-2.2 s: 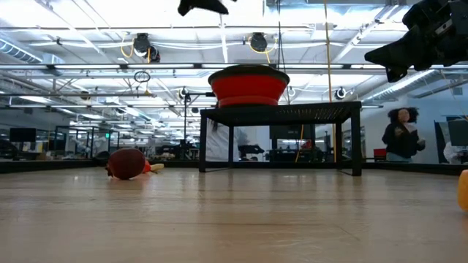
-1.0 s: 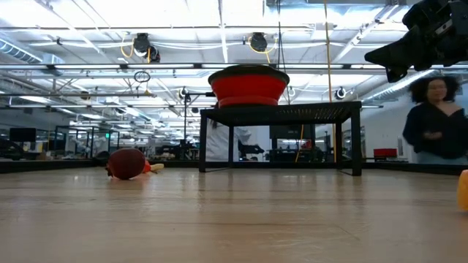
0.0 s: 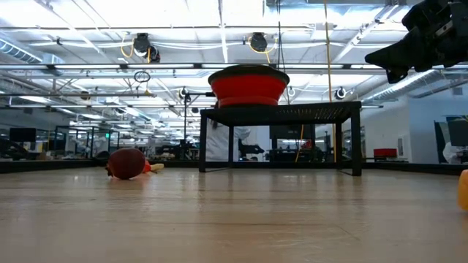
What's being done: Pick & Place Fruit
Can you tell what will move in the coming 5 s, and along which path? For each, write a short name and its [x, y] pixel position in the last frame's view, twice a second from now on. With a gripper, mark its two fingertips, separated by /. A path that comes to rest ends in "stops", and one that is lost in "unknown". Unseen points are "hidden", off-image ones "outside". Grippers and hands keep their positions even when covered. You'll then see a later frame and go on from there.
robot's left gripper: outside outside outside outside outside outside outside outside [59, 90]/[59, 72] outside outside

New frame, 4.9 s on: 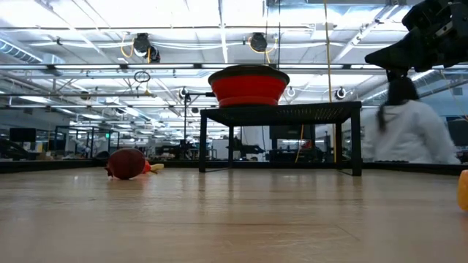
orange toy fruit piece: hidden hidden hidden hidden hidden hidden hidden hidden [238, 13] [239, 34] [246, 55]
robot's left gripper: outside outside outside outside outside outside outside outside [240, 20]/[246, 14] [244, 37]/[249, 32] [249, 60]/[254, 56]

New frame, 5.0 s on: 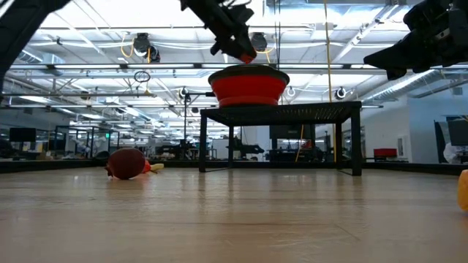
robot's left gripper: [249, 60]/[254, 56] [242, 76]/[247, 72] [235, 82]/[241, 78] [235, 83]/[241, 79] [234, 83]/[242, 78] [228, 61]/[236, 55] [219, 34]/[225, 29] [200, 25]/[203, 23] [183, 23]/[183, 23] [139, 75]/[139, 75] [118, 105]/[118, 105]

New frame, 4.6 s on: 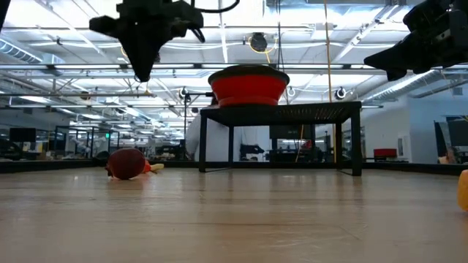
small red toy fruit piece: hidden hidden hidden hidden hidden hidden hidden hidden hidden [110, 164] [121, 124]
robot's left gripper: [138, 82]/[138, 82] [110, 107]/[110, 107] [125, 117]/[126, 116] [119, 121]/[128, 121] [113, 147]/[136, 143] [102, 159]/[128, 155] [101, 171]/[128, 169] [100, 174]/[126, 172] [106, 173]/[121, 172] [107, 173]/[118, 173] [121, 134]/[132, 130]

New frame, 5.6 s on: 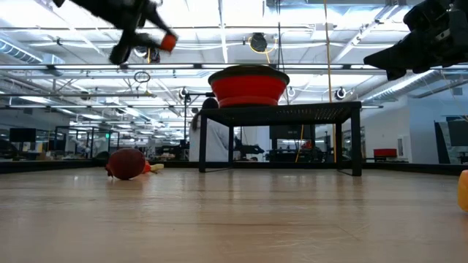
small red toy fruit piece: [168, 42] hidden hidden hidden hidden hidden [254, 37] [240, 54] hidden hidden hidden
robot's left gripper: [173, 50]/[178, 40] outside outside outside outside outside [260, 25]/[265, 20] [241, 57]/[246, 55] [227, 73]/[233, 70] [227, 74]/[233, 71] [223, 77]/[229, 75]

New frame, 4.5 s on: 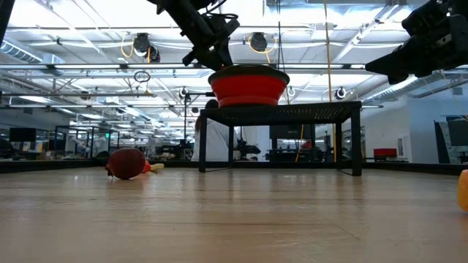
robot's left gripper: [227, 74]/[233, 71] [223, 77]/[229, 75] [222, 78]/[230, 75] [217, 56]/[228, 49] [226, 2]/outside outside outside outside outside outside [134, 7]/[134, 6]
robot's right gripper: [366, 68]/[366, 68] [366, 68]/[366, 68] [366, 68]/[366, 68] [366, 68]/[366, 68] [366, 68]/[366, 68] [371, 62]/[371, 62] [386, 35]/[386, 35] [382, 33]/[382, 33] [372, 12]/[372, 12] [382, 7]/[382, 7] outside

